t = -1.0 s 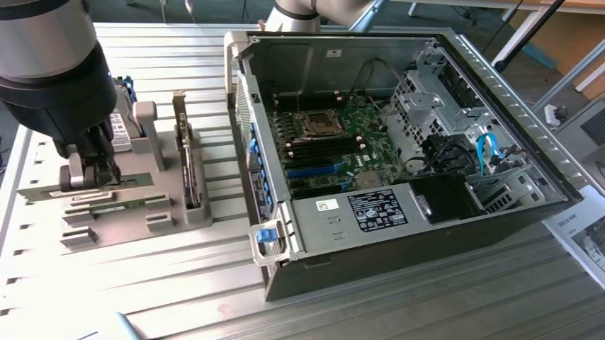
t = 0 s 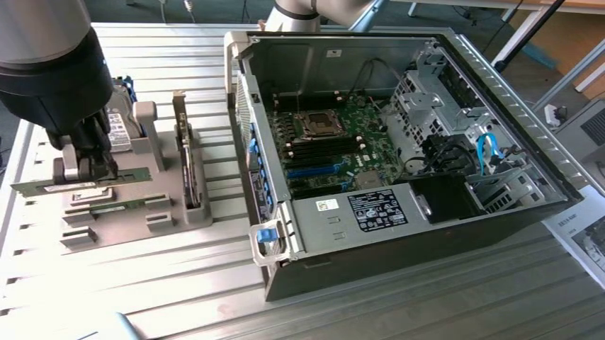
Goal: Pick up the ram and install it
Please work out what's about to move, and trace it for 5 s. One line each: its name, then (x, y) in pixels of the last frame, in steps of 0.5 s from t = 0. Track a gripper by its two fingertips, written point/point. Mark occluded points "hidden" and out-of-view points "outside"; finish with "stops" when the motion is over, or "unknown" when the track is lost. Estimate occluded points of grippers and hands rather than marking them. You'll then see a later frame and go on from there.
green RAM stick: (82, 182) (79, 177) (76, 172) (73, 166) (69, 161) (67, 157) (66, 155) (65, 153) (68, 153) (71, 153) (76, 152)
black robot gripper: (98, 180)/(99, 176) (96, 175)/(97, 170) (94, 169)/(95, 164) (92, 163)/(93, 158) (91, 157)/(92, 152) (89, 153)/(90, 149) (87, 151)/(88, 146) (87, 149)/(88, 144) (90, 149)/(91, 144) (96, 149)/(97, 144) (102, 148)/(103, 143)

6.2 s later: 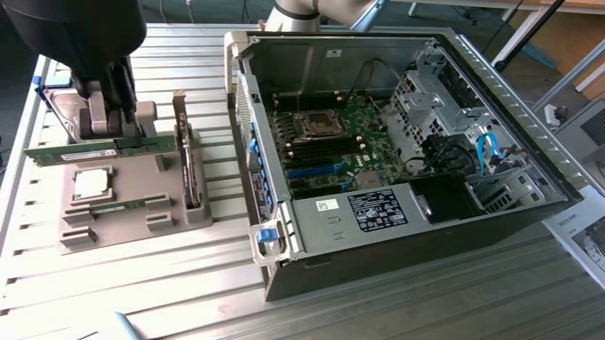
green RAM stick: (102, 150) (119, 149) (135, 149) (150, 148) (165, 147) (180, 146) (196, 146) (213, 145) (229, 145) (248, 144) (262, 143)
black robot gripper: (128, 146)/(129, 142) (144, 145)/(145, 140) (161, 144)/(161, 139) (177, 144)/(177, 139) (191, 143)/(191, 138) (206, 142)/(206, 138) (222, 142)/(222, 137) (238, 142)/(238, 137) (254, 141)/(254, 136) (272, 140)/(272, 135) (286, 139)/(286, 134)

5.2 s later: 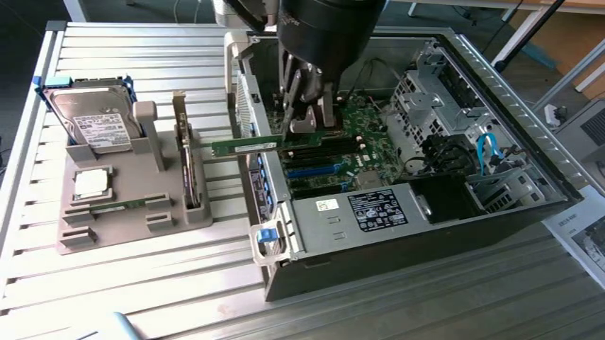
green RAM stick: (268, 143) (282, 140) (297, 137) (312, 135) (329, 134) (343, 134) (357, 133) (369, 132) (376, 132) (379, 132) (381, 132)
black robot gripper: (292, 139)/(291, 134) (306, 136)/(305, 131) (320, 133)/(320, 129) (336, 132)/(335, 127) (351, 130)/(350, 126) (365, 130)/(364, 125) (380, 129)/(379, 125) (393, 129)/(392, 124) (400, 128)/(399, 124) (402, 128)/(401, 123) (405, 128)/(404, 123)

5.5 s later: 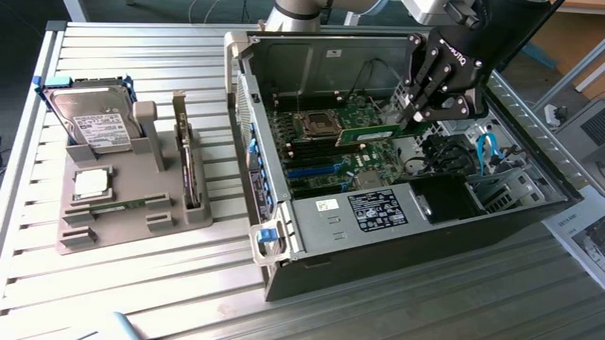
green RAM stick: (384, 132) (381, 128) (378, 124) (375, 118) (371, 109) (366, 102) (361, 96) (359, 92) stops
black robot gripper: (407, 127)/(406, 123) (404, 123)/(403, 119) (401, 119)/(400, 114) (397, 113)/(396, 109) (392, 105)/(391, 100) (386, 98)/(385, 93) (381, 92)/(380, 87) (379, 88)/(378, 84) stops

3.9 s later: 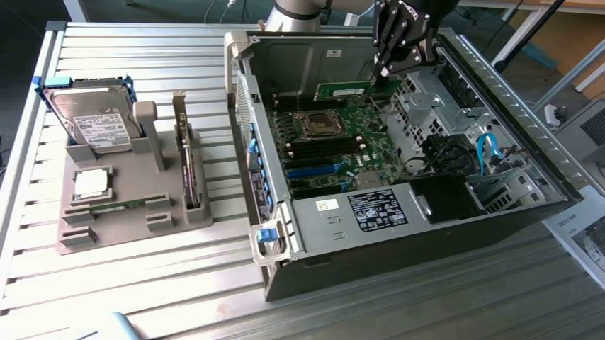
green RAM stick: (357, 89) (357, 89) (357, 89) (356, 91) (355, 94) (354, 96) (353, 99) (351, 102) (350, 105) (349, 108) (347, 112)
black robot gripper: (377, 85)/(376, 81) (377, 85)/(376, 81) (377, 85)/(376, 81) (376, 87)/(375, 84) (375, 90)/(374, 86) (374, 93)/(373, 89) (372, 95)/(372, 92) (370, 99)/(369, 95) (369, 102)/(368, 98) (368, 105)/(367, 101) (365, 109)/(364, 105)

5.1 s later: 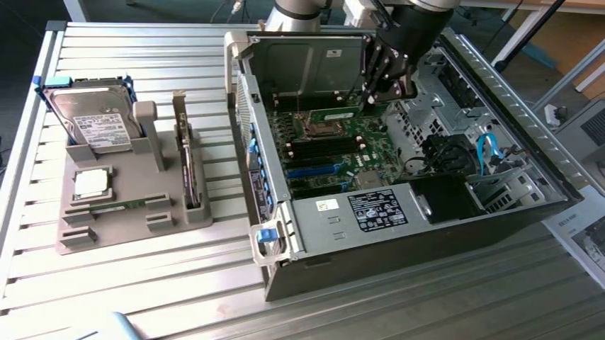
green RAM stick: (347, 112) (346, 116) (345, 118) (344, 118) (341, 117) (339, 118) (336, 121) (335, 125) (333, 129) stops
black robot gripper: (365, 110)/(364, 106) (364, 113)/(363, 109) (363, 114)/(362, 110) (362, 114)/(361, 110) (359, 113)/(358, 109) (356, 114)/(355, 110) (353, 117)/(352, 113) (352, 121)/(351, 117) (350, 126)/(349, 122) stops

